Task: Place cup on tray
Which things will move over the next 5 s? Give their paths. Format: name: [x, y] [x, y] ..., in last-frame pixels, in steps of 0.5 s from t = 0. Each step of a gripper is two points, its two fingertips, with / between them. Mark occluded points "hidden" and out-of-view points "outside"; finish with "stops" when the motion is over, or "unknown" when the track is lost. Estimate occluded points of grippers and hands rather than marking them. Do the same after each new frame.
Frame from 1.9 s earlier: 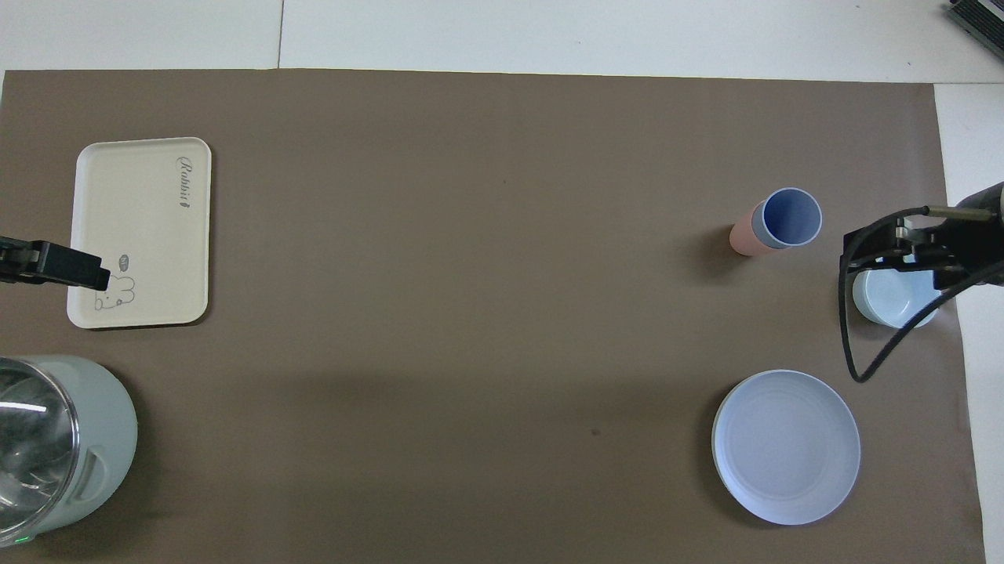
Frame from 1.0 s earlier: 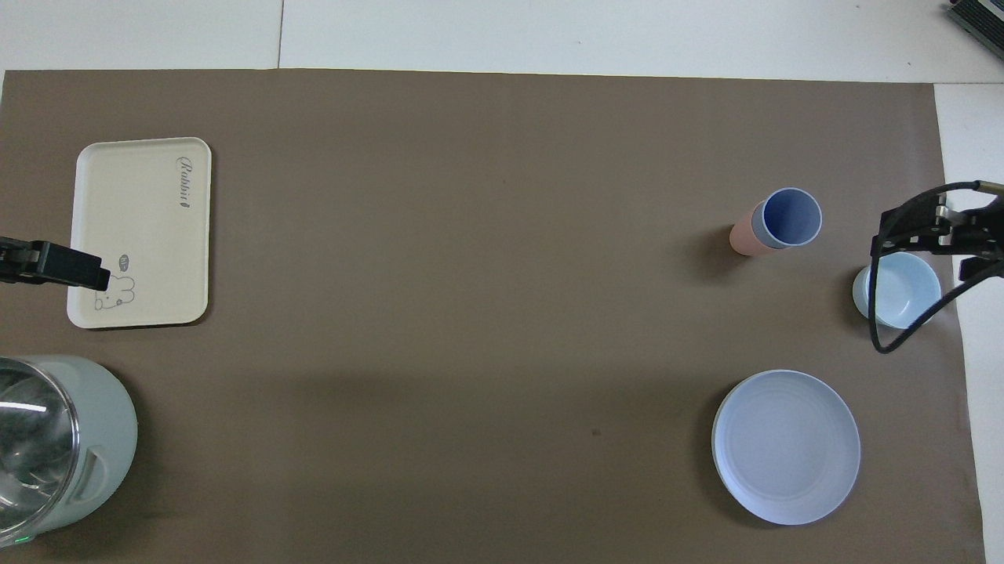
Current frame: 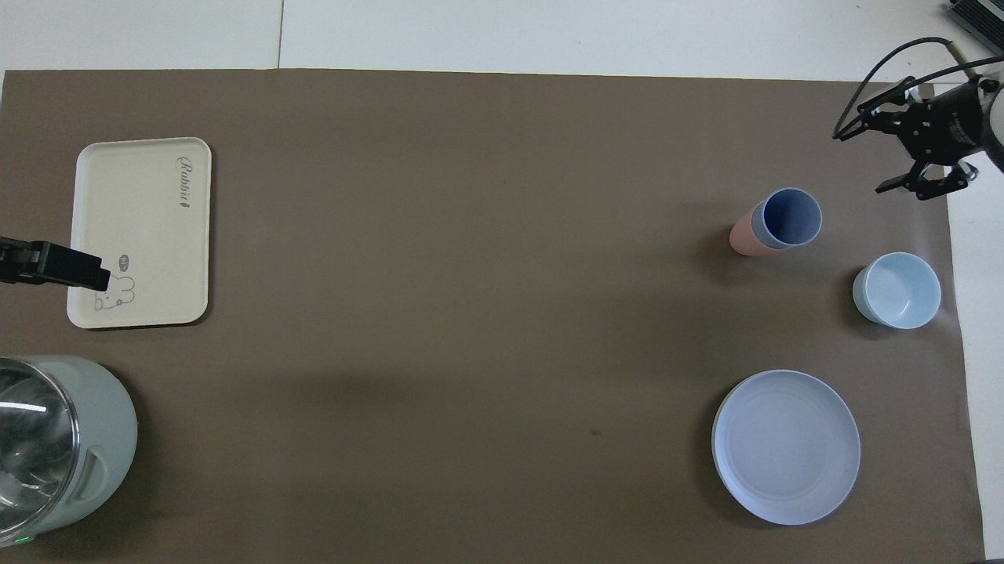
blue cup: [780, 221] [780, 221] [780, 221] [769, 216] [748, 227] [716, 236] [653, 235] [583, 226] [549, 218] stops
pink cup: [764, 229] [764, 229] [764, 229] [755, 224] [739, 231] [713, 237] [658, 235] [593, 227] [562, 220] stops
robot's left gripper: [100, 280]/[15, 274] [100, 280]/[15, 274] [100, 280]/[15, 274] [100, 280]/[15, 274] [100, 280]/[15, 274] [100, 280]/[15, 274] [223, 267]/[138, 269] [453, 275]/[386, 312] [504, 239]/[464, 286] [535, 221]/[503, 269] [552, 235]/[531, 263]
robot's right gripper: [879, 185]/[845, 137] [812, 210]/[786, 166] [777, 240]/[754, 198] [759, 251]/[738, 206] [741, 259]/[721, 219] [709, 264]/[689, 223] [648, 265]/[622, 222] [582, 257]/[560, 207] [563, 250]/[545, 199] stops

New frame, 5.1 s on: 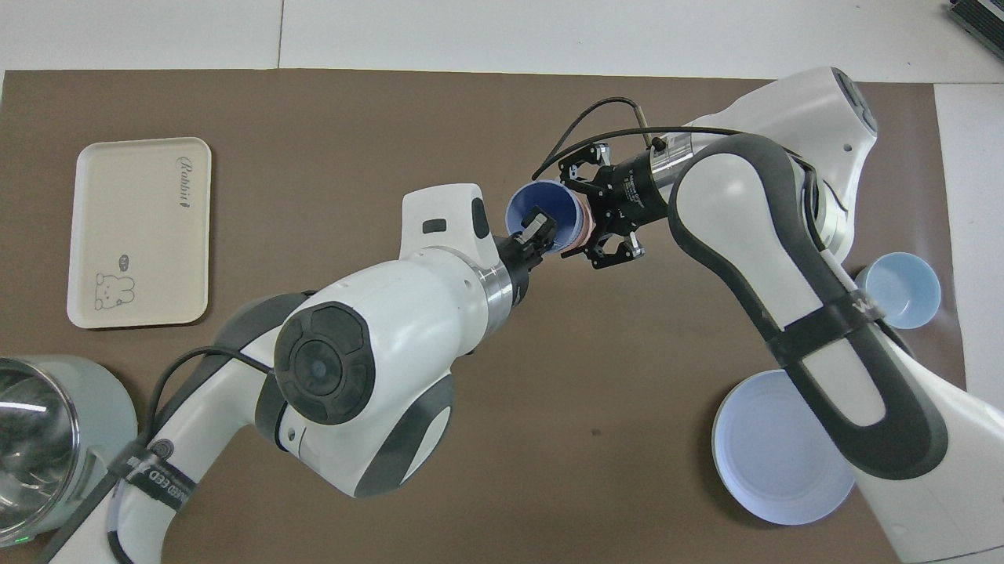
blue cup: [546, 216] [541, 211] [431, 237] [206, 224] [123, 224] [118, 234] stops
pink cup: [562, 218] [565, 211] [580, 198] [680, 202] [733, 225] [741, 226] stops
robot's left gripper: [545, 238]/[535, 252] [524, 233]/[522, 236] [403, 267]/[400, 271] [125, 246]/[121, 249] [81, 231]/[79, 232] [81, 248]/[79, 250] [71, 220]/[36, 239] [105, 220]/[33, 224] [202, 278]/[131, 264] [132, 287]/[48, 275] [126, 284]/[42, 275]
robot's right gripper: [563, 250]/[546, 199] [566, 243]/[550, 191] [583, 232]/[573, 179] [673, 235]/[669, 185] [718, 256]/[715, 210] [722, 252]/[723, 208] [731, 255]/[736, 206] [781, 263]/[783, 209] [846, 274]/[810, 228] [831, 271]/[766, 255] [879, 278]/[802, 263]

